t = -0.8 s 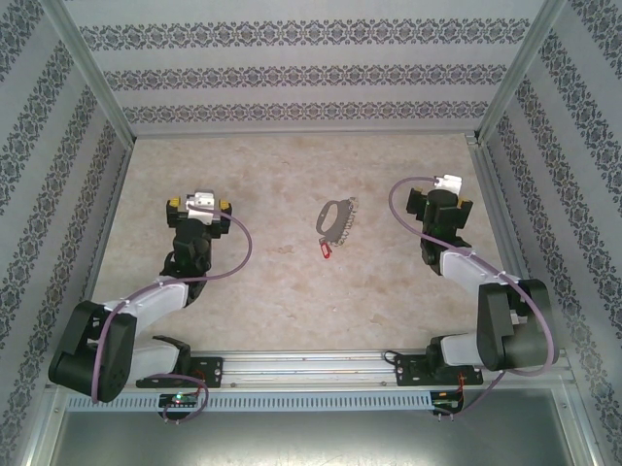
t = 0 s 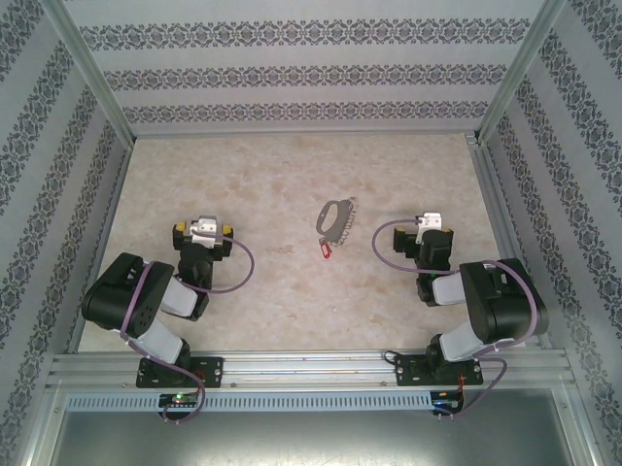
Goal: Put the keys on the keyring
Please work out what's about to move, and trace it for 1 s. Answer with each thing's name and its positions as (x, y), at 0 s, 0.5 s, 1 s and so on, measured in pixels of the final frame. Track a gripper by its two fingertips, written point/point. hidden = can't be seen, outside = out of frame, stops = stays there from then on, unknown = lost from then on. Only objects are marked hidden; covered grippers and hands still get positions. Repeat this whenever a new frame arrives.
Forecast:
robot's left gripper: (186, 223)/(221, 226) (183, 210)/(218, 212) (184, 214)/(217, 215)
robot's right gripper: (404, 228)/(437, 229) (407, 207)/(440, 209) (405, 209)/(438, 210)

